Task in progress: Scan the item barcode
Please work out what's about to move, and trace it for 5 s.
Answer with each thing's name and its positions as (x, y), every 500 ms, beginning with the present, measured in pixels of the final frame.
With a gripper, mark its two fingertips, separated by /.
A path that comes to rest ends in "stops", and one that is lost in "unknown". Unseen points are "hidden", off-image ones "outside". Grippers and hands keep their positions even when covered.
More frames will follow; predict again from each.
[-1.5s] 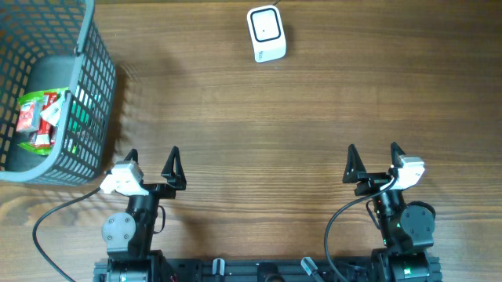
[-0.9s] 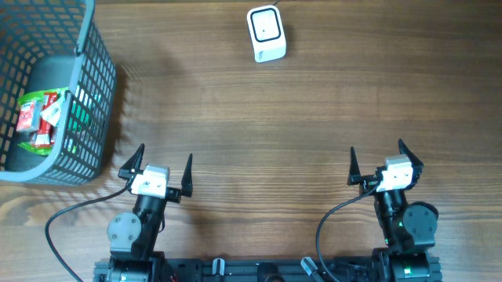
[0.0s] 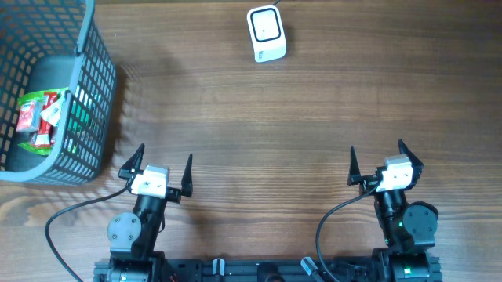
small jar with green lid: (79, 116) (79, 116) (79, 116) (79, 116) (79, 116) hidden hidden hidden hidden (286, 132) (286, 132)
robot's left gripper: (146, 145)/(188, 155) (148, 161)/(186, 161) (108, 62)/(137, 49) (32, 130)/(47, 91) (69, 136)/(88, 102) (79, 130)/(90, 111) (9, 81)/(20, 53) (198, 86)/(223, 77) (274, 132)/(306, 128) (158, 56)/(193, 46) (12, 109)/(38, 73)

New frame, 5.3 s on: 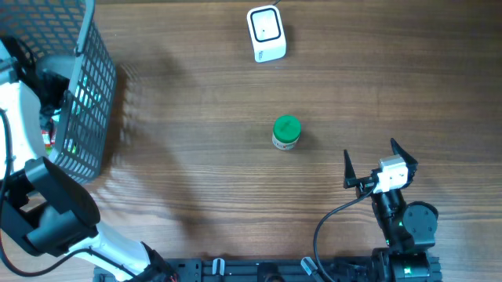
light teal packet: (64, 103) (76, 90) (88, 77) (165, 99) (213, 123) (211, 130) (217, 130) (223, 125) (227, 119) stops
long red stick sachet: (46, 120) hidden hidden (46, 120) (46, 120) (46, 120) (46, 120) (46, 120) (46, 120) (56, 121) (107, 127)
robot's left gripper: (49, 118)/(65, 91) (69, 114)/(72, 109) outside (179, 106)/(179, 106) (191, 118)/(218, 105) (204, 133)/(224, 126) (221, 131)/(224, 130) (205, 72)/(231, 62) outside/(5, 70) (29, 127)/(66, 113) (43, 119)/(44, 118)

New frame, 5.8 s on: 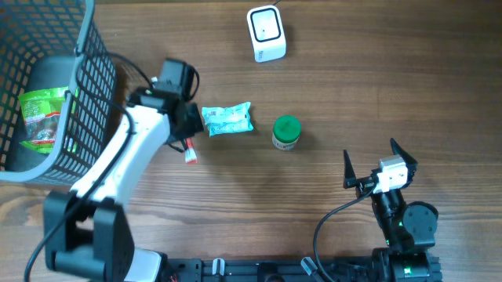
long red stick sachet: (187, 137) (202, 145) stops
green snack bag: (46, 121) (46, 121) (46, 121) (46, 121) (39, 87) (192, 118) (199, 131) (195, 132) stops
robot's left gripper: (183, 127)/(184, 126) (133, 73)/(176, 61) outside/(30, 88) (57, 131)/(60, 129) outside (196, 136)/(197, 136) (206, 130)/(207, 129) (192, 86)/(227, 77) (153, 106)/(191, 91) (155, 112)/(192, 97) (155, 113)/(192, 98)
robot's right gripper: (345, 151)/(388, 140) (345, 151)/(388, 140) (345, 151)/(388, 140) (345, 151)/(388, 140) (345, 151)/(388, 140) (345, 151)/(388, 140) (345, 151)/(388, 140) (344, 151)/(385, 141) (339, 91)/(377, 90) (267, 134)/(299, 119) (269, 134)/(297, 121)

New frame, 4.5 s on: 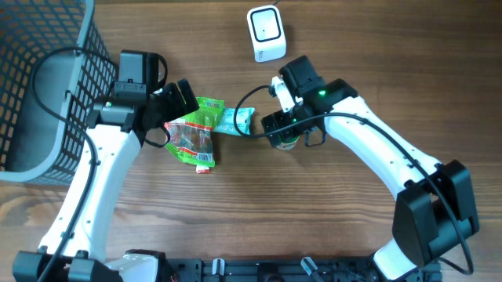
small jar with green lid: (286, 132) (286, 132) (286, 132) (292, 122) (304, 103) (302, 93) (289, 64) (281, 17) (281, 12) (293, 22) (374, 70)
robot's right gripper: (268, 134)/(300, 120) (269, 134)/(297, 121) (272, 140)/(298, 127) (272, 132)/(293, 123) (308, 87)/(312, 93) (309, 84)/(309, 88) (288, 53)/(298, 54) (260, 16)/(288, 0) (260, 18)/(273, 1) (263, 17)/(278, 2) (364, 66)/(390, 65)

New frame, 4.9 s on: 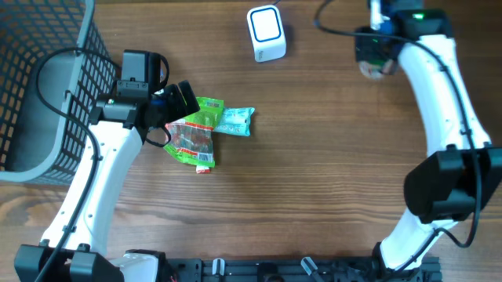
small jar with green lid: (375, 63) (365, 113) stops
light teal packet: (230, 121) (230, 121) (230, 121) (230, 121) (262, 114) (276, 116) (303, 90) hidden hidden (282, 15) (298, 48)
robot's right gripper: (360, 51)/(387, 47) (351, 102)/(382, 105) (233, 109)/(262, 107) (240, 119)/(241, 119) (275, 108)/(275, 108) (290, 110)/(291, 110) (313, 85)/(315, 85) outside outside (265, 18)/(265, 17) (323, 96)/(324, 95)

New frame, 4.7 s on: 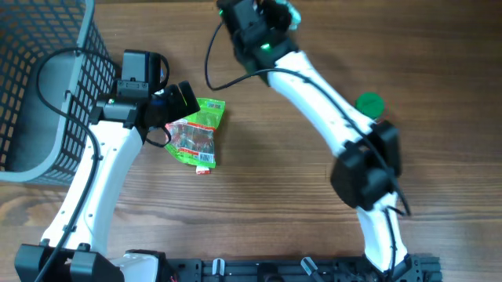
light teal packet: (282, 15) (309, 70) (329, 114) (329, 114) (329, 114) (329, 114) (329, 114) (329, 114) hidden hidden hidden
green snack bag: (194, 132) (194, 132) (194, 132) (215, 133) (224, 134) (233, 141) (244, 151) (244, 157) (275, 139) (295, 117) (293, 102)
robot's left gripper: (156, 114)/(192, 99) (155, 114)/(192, 99) (166, 102)/(176, 97) (189, 129)/(189, 129) (217, 123)/(217, 123) (245, 137)/(245, 137) (223, 154)/(223, 154) (225, 160)/(225, 160) (195, 108)/(195, 108) (140, 122)/(141, 121) (128, 123)/(149, 109)
robot's right gripper: (284, 12)/(285, 11) (322, 103)/(345, 88) (260, 86)/(272, 85) (224, 127)/(241, 127) (266, 119)/(285, 118) (264, 119)/(286, 118) (269, 138)/(289, 137) (238, 162)/(251, 162) (264, 143)/(265, 143) (291, 141)/(292, 141) (279, 145)/(279, 145)

